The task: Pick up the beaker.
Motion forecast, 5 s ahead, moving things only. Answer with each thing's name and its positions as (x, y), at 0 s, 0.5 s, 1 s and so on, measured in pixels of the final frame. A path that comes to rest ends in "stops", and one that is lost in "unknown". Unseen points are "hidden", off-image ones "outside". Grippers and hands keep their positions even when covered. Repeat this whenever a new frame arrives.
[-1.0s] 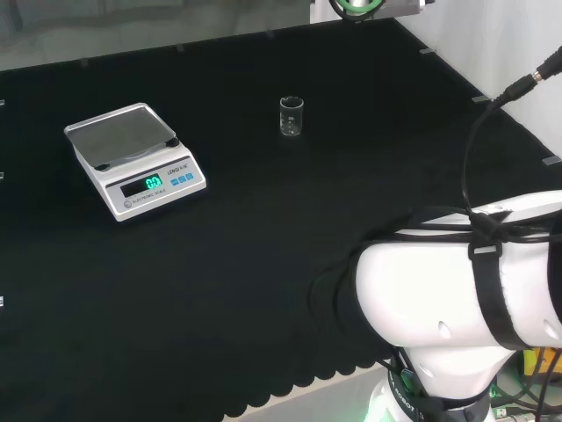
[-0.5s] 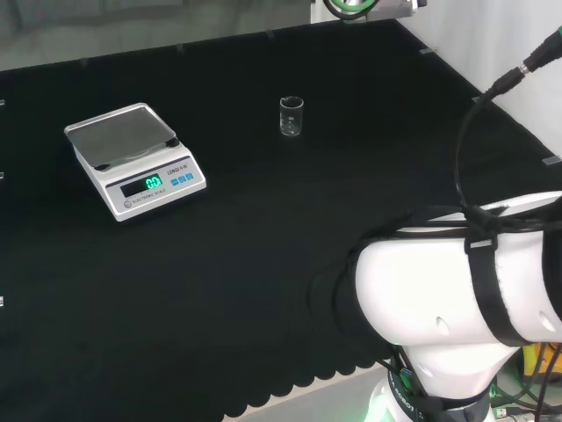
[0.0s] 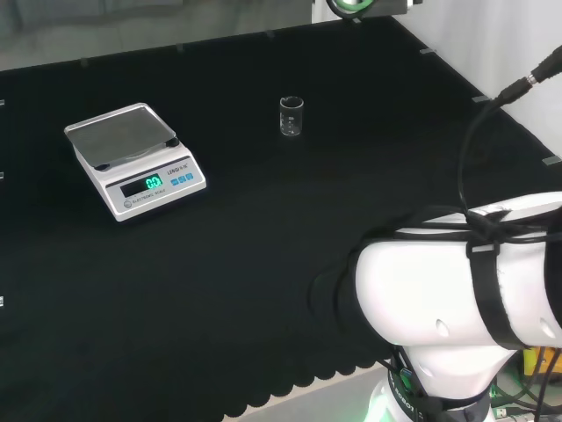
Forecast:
robot's hand: outside outside outside (254, 15) (271, 45) (275, 71) (279, 86) (286, 94) (286, 101) (287, 103) (291, 110)

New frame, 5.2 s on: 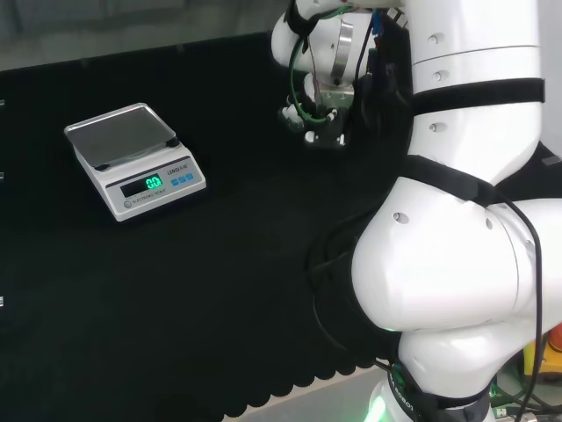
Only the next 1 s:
small glass beaker: (295, 115) (304, 76) (299, 28)
robot's hand: (293, 107) (307, 81) (304, 28)

